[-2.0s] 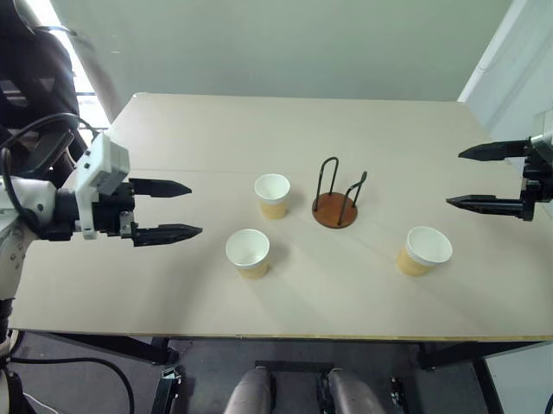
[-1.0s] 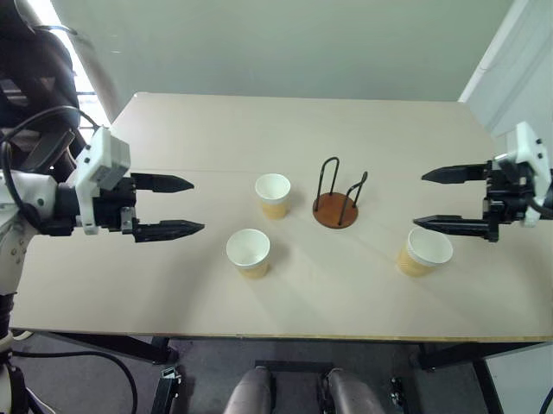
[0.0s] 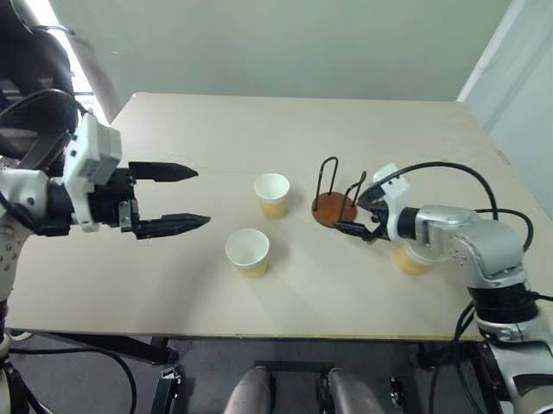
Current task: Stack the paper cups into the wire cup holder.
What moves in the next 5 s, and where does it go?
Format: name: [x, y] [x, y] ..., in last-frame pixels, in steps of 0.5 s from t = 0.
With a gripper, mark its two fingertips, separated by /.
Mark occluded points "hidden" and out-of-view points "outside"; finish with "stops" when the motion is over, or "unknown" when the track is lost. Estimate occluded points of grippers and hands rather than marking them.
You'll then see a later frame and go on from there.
wire cup holder with wooden base: [337, 198] [337, 198] [336, 201] [332, 228] [326, 255] [321, 277] stops
yellow paper cup: [423, 252] [423, 252] [423, 252] [423, 252] [423, 252] [423, 252] [423, 252] [423, 252] [422, 252] [422, 252] [386, 233]
left gripper: [199, 174]/[211, 218] [194, 167]/[209, 213] [192, 167]/[208, 214] [193, 168]/[208, 214] [196, 168]/[209, 214] [198, 168]/[211, 215] [202, 168]/[210, 217] [221, 186]/[222, 236] [233, 191]/[234, 242] [242, 193]/[243, 246] [233, 203]/[234, 254]
right gripper: [354, 203]/[334, 225] [345, 195]/[328, 211] [343, 199]/[334, 205] [340, 225]/[337, 234] [335, 250]/[335, 269] [332, 264]/[336, 299] [385, 229]/[390, 276] [425, 222]/[426, 268] [419, 239]/[417, 274] [417, 256]/[411, 276] [393, 237]/[382, 257]

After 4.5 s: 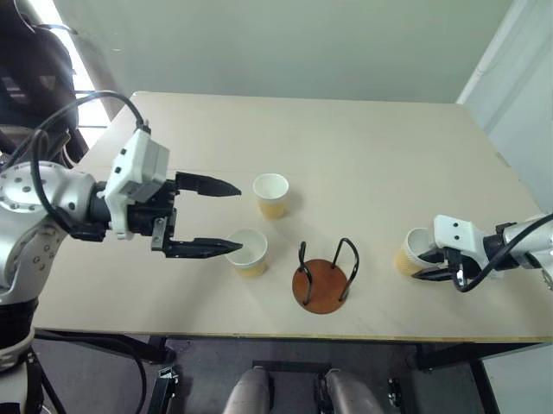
wire cup holder with wooden base: [321, 277] [321, 277] [321, 277] [321, 277] [321, 277] [321, 277] [321, 277] [321, 277] [323, 277] [331, 280] [334, 281]
yellow paper cup: [422, 252] [386, 233] [351, 214] [340, 240] [337, 245] [325, 268] [325, 268] [325, 268] [327, 268] [334, 270] [336, 272]
yellow paper cup: [248, 254] [246, 254] [245, 254] [245, 254] [245, 254] [245, 254] [245, 254] [244, 254] [255, 227] [314, 167] [346, 215]
left gripper: [242, 193]/[243, 246] [233, 203]/[234, 254] [225, 214]/[225, 263] [225, 216]/[224, 267] [226, 215]/[226, 267] [230, 224]/[226, 276] [237, 244]/[224, 287] [249, 256]/[240, 283] [252, 229]/[259, 243] [305, 169]/[315, 191] [340, 220]/[342, 238]
right gripper: [417, 256]/[411, 276] [393, 237]/[382, 257] [368, 218]/[353, 238] [352, 246]/[342, 263] [344, 253]/[337, 268] [347, 217]/[361, 272] [413, 174]/[416, 232] [424, 181]/[421, 242] [437, 179]/[432, 241] [464, 165]/[455, 234] [466, 164]/[452, 234]

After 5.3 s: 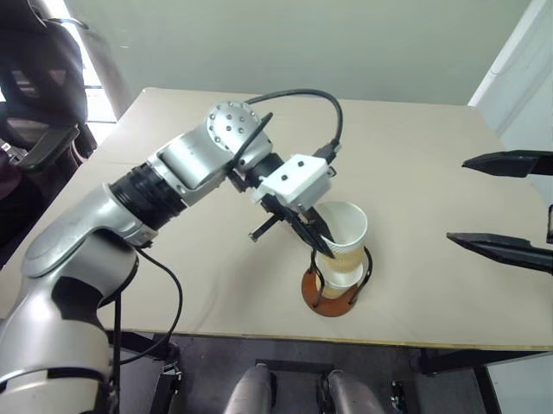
yellow paper cup: [340, 237] [344, 252] [344, 259] [340, 265] [344, 270] [346, 271] [346, 271] [345, 271] [343, 270] stops
yellow paper cup: hidden hidden [279, 197] [279, 197] [285, 197] [281, 191] [321, 172] [334, 211] [337, 219] [340, 228] [339, 239]
left gripper: [334, 242]/[334, 258] [347, 247]/[330, 271] [362, 236]/[324, 272] [295, 177]/[281, 215] [290, 177]/[286, 211] [284, 192]/[286, 206] [309, 170]/[321, 199] [321, 209]/[327, 240] [325, 217]/[328, 246] [329, 226]/[329, 253] [314, 203]/[311, 235]
right gripper: [461, 165]/[446, 235] [461, 170]/[447, 239] [461, 169]/[448, 238] [457, 163]/[445, 230] [451, 162]/[440, 229] [450, 165]/[439, 232] [457, 162]/[445, 230] [473, 176]/[462, 246] [486, 205]/[479, 279] [499, 235]/[496, 312] [496, 235]/[492, 308]

